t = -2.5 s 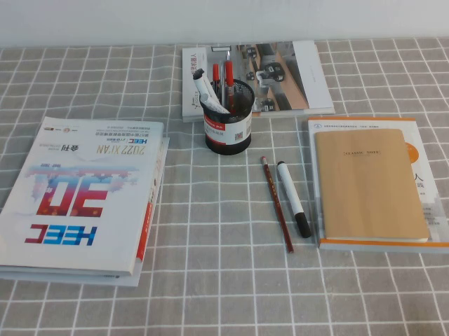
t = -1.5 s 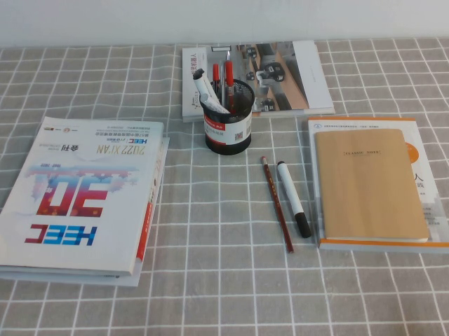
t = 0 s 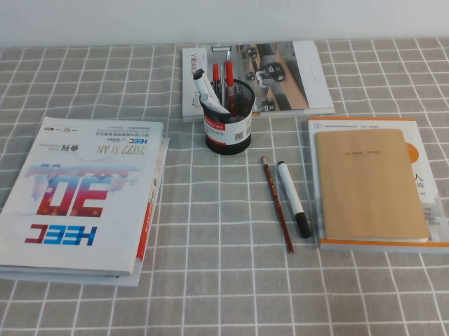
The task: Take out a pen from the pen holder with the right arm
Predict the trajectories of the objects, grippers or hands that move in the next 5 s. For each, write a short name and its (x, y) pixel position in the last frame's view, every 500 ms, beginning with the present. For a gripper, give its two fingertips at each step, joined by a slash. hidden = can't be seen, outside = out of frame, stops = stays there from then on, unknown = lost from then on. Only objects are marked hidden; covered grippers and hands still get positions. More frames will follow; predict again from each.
black robot gripper: outside outside (336, 214)/(333, 185) (224, 197)/(229, 158) (213, 164)/(231, 139) (207, 138)/(229, 121) (202, 119)/(224, 108) (201, 115)/(222, 105) (203, 113)/(221, 105) (205, 109)/(219, 102) (206, 105)/(217, 99)

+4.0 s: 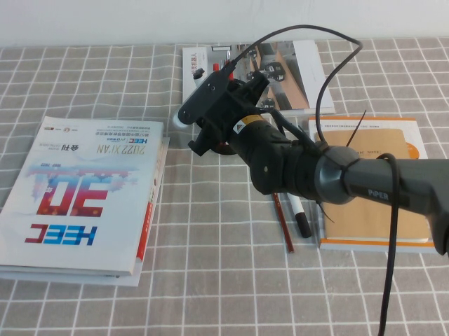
white paint marker: hidden hidden hidden hidden hidden (251, 208) (266, 202) (270, 206) (267, 209) stops
black robot gripper: (203, 113)/(221, 105) (205, 109)/(219, 102) (206, 105)/(217, 99) (206, 96)/(216, 90) (210, 80)/(220, 75) (230, 165)/(245, 163) (242, 165)/(260, 159) (247, 176)/(264, 169) (246, 179)/(268, 174) (247, 145)/(266, 139) (294, 179)/(312, 171)

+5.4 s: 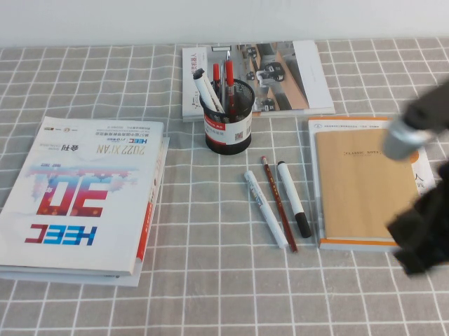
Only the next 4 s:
black robot gripper: (407, 272)/(393, 231) (440, 298)/(430, 278) outside outside outside outside outside outside outside

